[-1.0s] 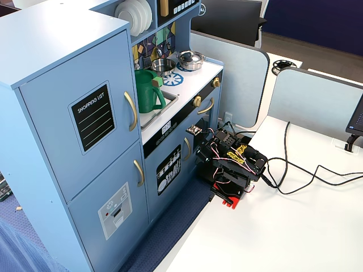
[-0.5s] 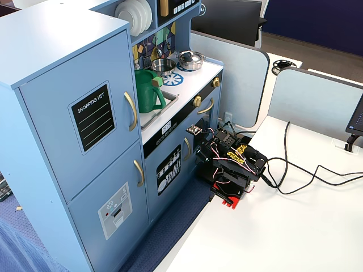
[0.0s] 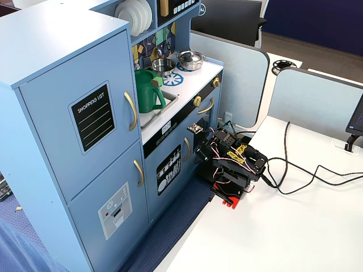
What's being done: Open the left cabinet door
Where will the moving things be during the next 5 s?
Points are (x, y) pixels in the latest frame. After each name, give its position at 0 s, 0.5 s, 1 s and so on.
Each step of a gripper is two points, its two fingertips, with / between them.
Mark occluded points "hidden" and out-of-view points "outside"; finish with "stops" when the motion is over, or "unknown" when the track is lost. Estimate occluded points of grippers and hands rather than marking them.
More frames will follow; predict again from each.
blue cabinet door with shopping list: (87, 113) (87, 113) (87, 113) (87, 113) (87, 113) (88, 114) (98, 118) (98, 118) (98, 118) (98, 118) (107, 129)
black robot gripper: (196, 162)/(197, 164) (183, 144)/(185, 147) (167, 118)/(167, 124) (151, 114)/(150, 125) (141, 118)/(141, 132) (133, 120)/(134, 134) (140, 129)/(142, 144) (155, 120)/(157, 134) (155, 106)/(156, 118) (145, 111)/(146, 125) (151, 130)/(153, 146)

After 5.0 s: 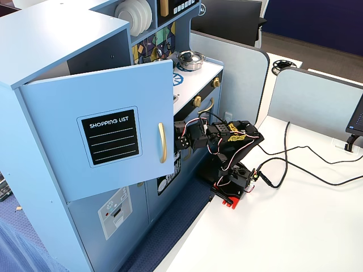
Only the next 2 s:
black robot gripper: (151, 130)/(153, 146) (153, 124)/(155, 137) (156, 117)/(158, 129) (175, 138)/(177, 142) (191, 158)/(193, 160)

